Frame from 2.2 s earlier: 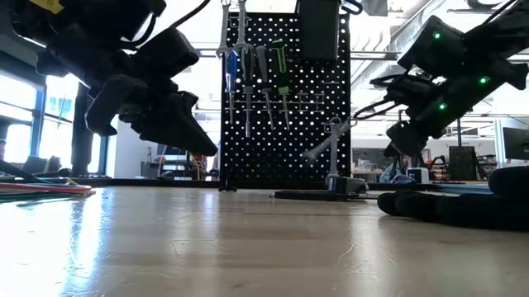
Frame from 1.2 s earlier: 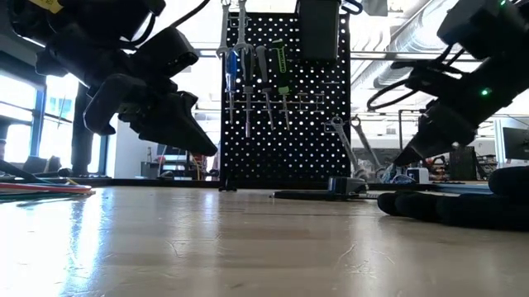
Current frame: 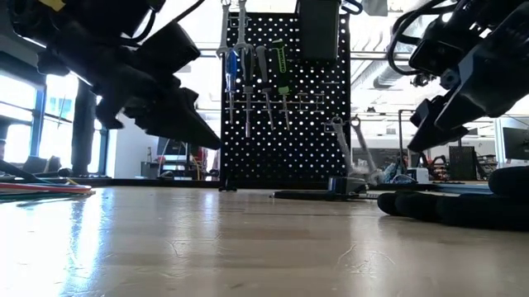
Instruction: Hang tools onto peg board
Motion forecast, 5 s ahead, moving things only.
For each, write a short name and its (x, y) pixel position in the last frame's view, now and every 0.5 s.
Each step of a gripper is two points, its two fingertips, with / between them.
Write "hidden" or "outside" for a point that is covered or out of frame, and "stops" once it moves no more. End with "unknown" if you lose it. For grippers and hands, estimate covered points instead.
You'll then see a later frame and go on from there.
large silver combination wrench: (366, 151) (352, 152) (362, 152) (366, 151) (364, 152) (360, 152) stops
silver combination wrench: (345, 152) (334, 153) (343, 153) (344, 153) (342, 153) (340, 153) stops
black wire stripper pliers: (322, 196) (322, 196) (322, 196) (322, 196) (322, 196) (322, 196) (322, 194) (318, 190) (309, 181) stops
robot's left gripper: (219, 146)/(219, 146) (243, 96)/(243, 96) (223, 71)/(223, 71) (198, 78)/(198, 78) (189, 97)/(189, 98) (220, 135)/(219, 139) (241, 161)/(242, 166) (248, 155)/(250, 158) (262, 146)/(263, 147) (282, 146)/(283, 144) (280, 151)/(277, 145)
robot's right gripper: (439, 127)/(414, 147) (416, 108)/(394, 128) (396, 86)/(377, 104) (401, 81)/(382, 100) (411, 123)/(399, 136) (396, 168)/(391, 169) (373, 212)/(372, 208) (362, 212)/(362, 210) (350, 198)/(350, 198) stops

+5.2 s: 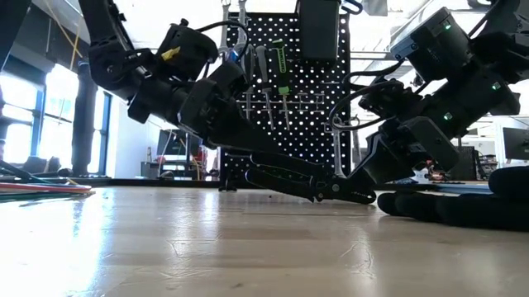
black wire stripper pliers: (308, 180) (308, 180) (309, 180) (304, 180) (291, 163) (302, 139) (312, 121) (320, 98) (312, 50) (309, 22) (308, 14)
robot's left gripper: (279, 154)/(275, 149) (293, 163)/(291, 161) (292, 180)/(291, 180) (287, 177)/(287, 177) (270, 154)/(269, 154) (280, 131)/(279, 131) (288, 119)/(288, 118) (305, 103)/(305, 102) (295, 58)/(295, 57) (293, 30)/(293, 28) (301, 15)/(301, 14)
robot's right gripper: (352, 201)/(352, 200) (353, 201)/(353, 201) (354, 201)/(354, 201) (358, 202)/(357, 202) (368, 154)/(362, 156) (367, 122)/(357, 135) (349, 107)/(341, 119) (360, 75)/(354, 85) (379, 32)/(375, 46) (351, 7)/(346, 22) outside/(320, 5)

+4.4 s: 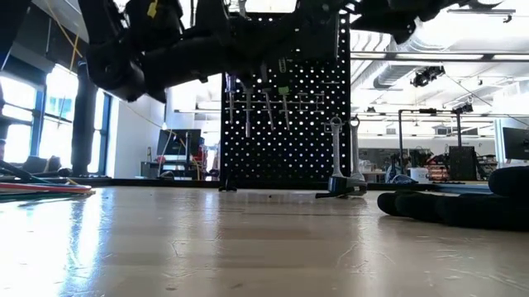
black wire stripper pliers: (309, 23) (308, 15) (308, 15) (317, 20) (353, 28) (378, 37) (365, 45) (354, 57) (350, 63) (345, 68) (341, 74)
robot's left gripper: (294, 35)/(294, 33) (299, 20)/(299, 18) (304, 17)/(304, 15) (305, 24)/(305, 21) (304, 67)/(305, 55) (301, 83)/(303, 73) (301, 87)/(304, 76) (301, 92)/(304, 81) stops
robot's right gripper: (355, 12)/(351, 27) outside/(327, 6) outside outside (362, 11)/(362, 11) (371, 30)/(371, 31) (355, 35)/(356, 35) (347, 44)/(348, 44) (350, 44)/(351, 44) (342, 55)/(343, 55) (341, 64)/(341, 64)

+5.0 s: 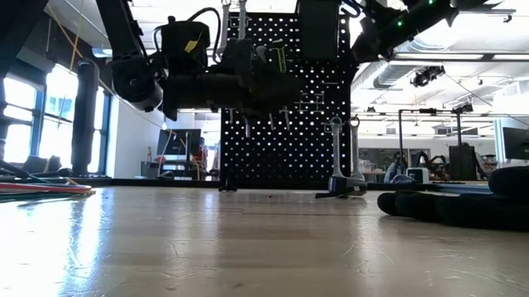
black wire stripper pliers: (341, 74) (338, 79) stops
robot's left gripper: (301, 95)/(304, 84) (301, 96)/(304, 85) (301, 98)/(304, 87) (301, 99)/(304, 88) (301, 102)/(304, 91) (305, 110)/(306, 98) (301, 139)/(300, 130) (291, 168)/(291, 165) (290, 200)/(292, 197) stops
robot's right gripper: (341, 64)/(341, 64) (335, 71)/(336, 72) (331, 78)/(333, 80) (343, 60)/(347, 64) (371, 48)/(374, 54) (409, 70)/(409, 80) (395, 123)/(391, 133) (376, 144)/(367, 145) (350, 183)/(343, 175) (349, 204)/(343, 199) (354, 210)/(354, 209)

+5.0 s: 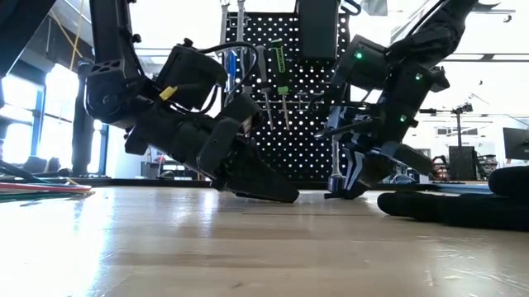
tape measure with strap: (347, 186) (354, 176) (381, 146) (402, 146) (378, 142) (370, 147) (379, 157) (377, 157) (375, 155) stops
robot's left gripper: (292, 202)/(294, 200) (294, 199)/(296, 196) (296, 195)/(299, 191) (295, 198)/(296, 196) (294, 198)/(295, 198) (295, 197)/(296, 197) (295, 196)/(296, 197) (295, 196)/(296, 197) (295, 196)/(296, 197) (295, 196)/(295, 198) (294, 199)/(294, 201)
robot's right gripper: (354, 210)/(354, 209) (332, 147)/(332, 147) (353, 117)/(353, 117) (376, 123)/(376, 123) (375, 109)/(375, 109) (369, 120)/(369, 120) (377, 120)/(377, 120) (368, 121)/(368, 121) stops

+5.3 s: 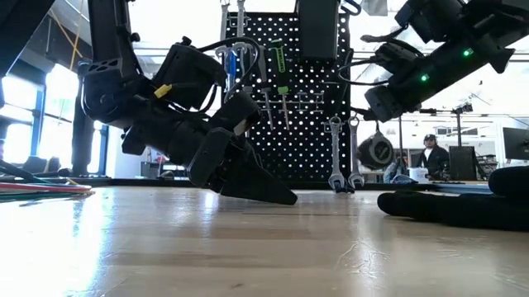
tape measure with strap: (375, 151) (377, 153) (378, 156) (379, 160) (377, 163) (373, 164) (371, 166) (370, 168) (369, 172) (367, 176) (366, 177)
robot's right gripper: (365, 118)/(365, 118) (367, 120)/(367, 120) (365, 122)/(365, 122) (367, 128)/(367, 128) (366, 132)/(366, 132) (359, 130)/(359, 130) (358, 136)/(358, 136) (357, 137)/(357, 137) (358, 139)/(358, 139) (358, 143)/(365, 142) (364, 146)/(371, 144)

